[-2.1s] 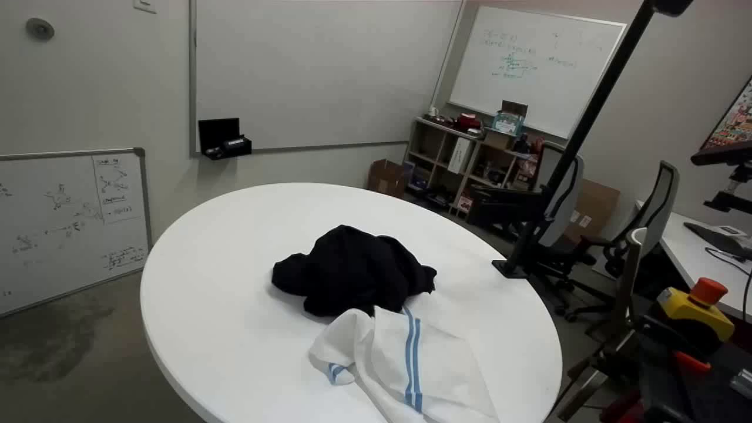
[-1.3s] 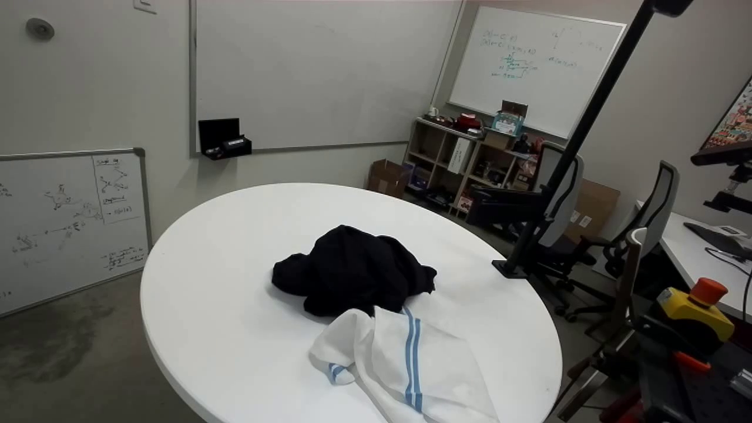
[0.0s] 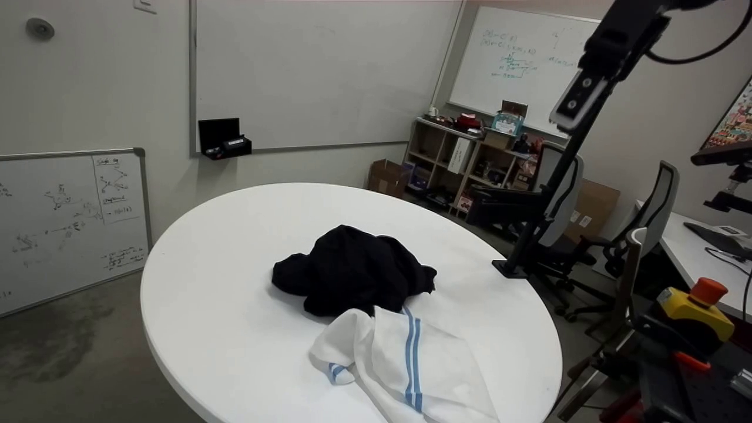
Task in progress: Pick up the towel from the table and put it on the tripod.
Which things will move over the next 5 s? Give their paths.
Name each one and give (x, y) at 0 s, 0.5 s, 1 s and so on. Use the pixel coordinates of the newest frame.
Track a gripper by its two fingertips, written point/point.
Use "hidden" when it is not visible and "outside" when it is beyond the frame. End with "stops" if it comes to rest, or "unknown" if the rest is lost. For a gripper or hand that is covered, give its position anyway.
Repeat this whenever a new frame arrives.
white towel with blue stripes: (408, 370) (408, 370) (408, 370) (408, 370) (408, 370) (408, 370) (408, 371) (405, 369) (403, 355) (420, 312) (464, 244)
gripper: (564, 130)/(559, 122) (520, 226)/(518, 260) (472, 261)/(467, 304) (431, 281)/(415, 324) (396, 299)/(370, 342) (387, 315)/(359, 357) (384, 332)/(368, 355) (379, 344)/(377, 347) (396, 305)/(394, 307) (435, 251)/(433, 253) (494, 171)/(492, 171)

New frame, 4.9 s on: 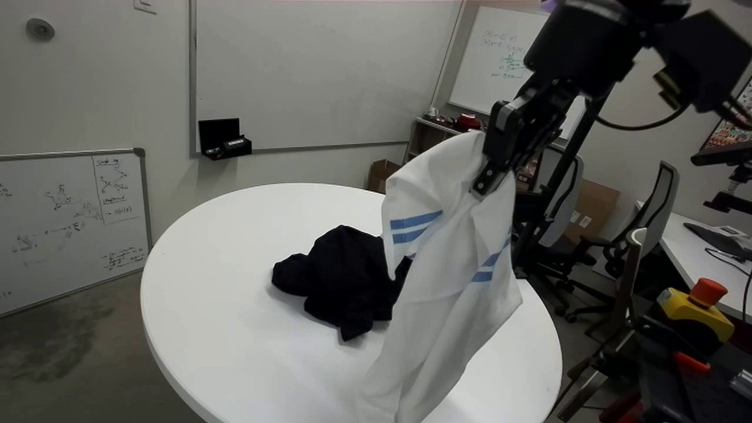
white towel with blue stripes: (451, 268) (499, 177) (538, 142) (559, 135) (571, 129) (560, 132) (555, 145) (543, 155) (527, 166) (518, 178) (503, 207)
gripper: (477, 196)/(475, 196) (540, 106)/(538, 105) (581, 71)/(579, 70) (603, 79)/(600, 78) (613, 80)/(610, 79) (595, 85)/(592, 84) (585, 100)/(583, 100) (563, 110)/(560, 110) (535, 129)/(532, 129) (521, 132)/(519, 132) (521, 128)/(501, 127)

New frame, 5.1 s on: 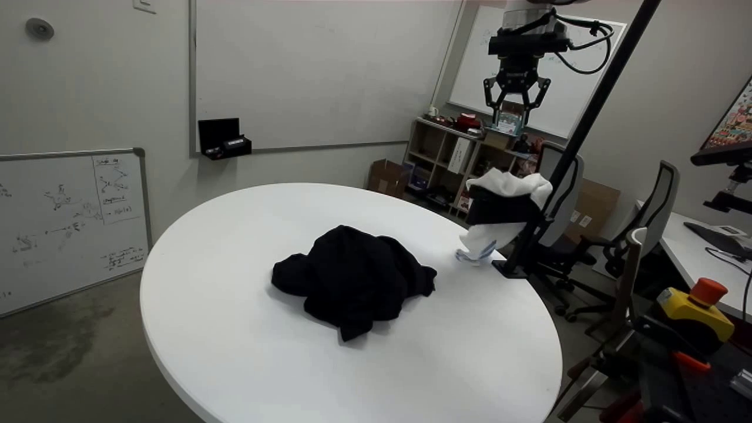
gripper: (522, 127)/(498, 126) (530, 123)/(491, 122) (518, 135)/(476, 131) (542, 157)/(496, 152) (577, 168)/(528, 162) (605, 153)/(555, 148) (578, 161)/(533, 151) (575, 162)/(530, 152) (571, 161)/(531, 148) (551, 177)/(514, 165) (527, 185)/(499, 175)

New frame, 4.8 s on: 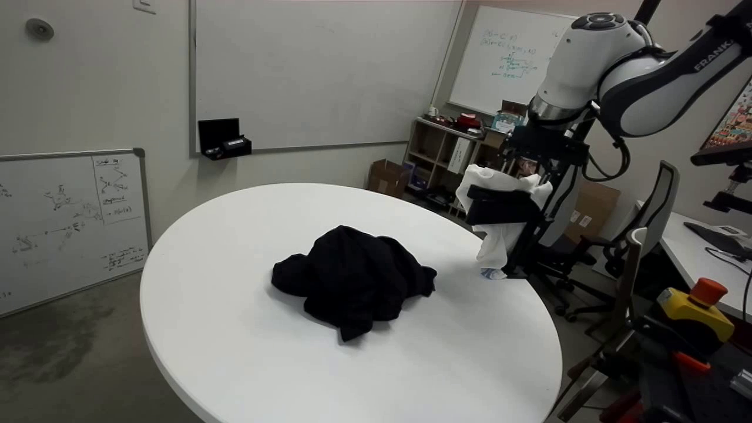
white towel with blue stripes: (501, 211) (494, 214) (496, 205) (501, 189) (506, 174) (520, 170) (524, 175) (521, 193) (511, 230) (506, 250) (505, 254)
gripper: (538, 182)/(503, 171) (514, 188)/(498, 182) (505, 181)/(504, 181) (512, 153)/(511, 152) (530, 118)/(530, 118) (558, 95)/(558, 95) (571, 98)/(571, 98) (571, 124)/(564, 119) (588, 134)/(559, 118) (604, 132)/(565, 110) (611, 136)/(570, 120)

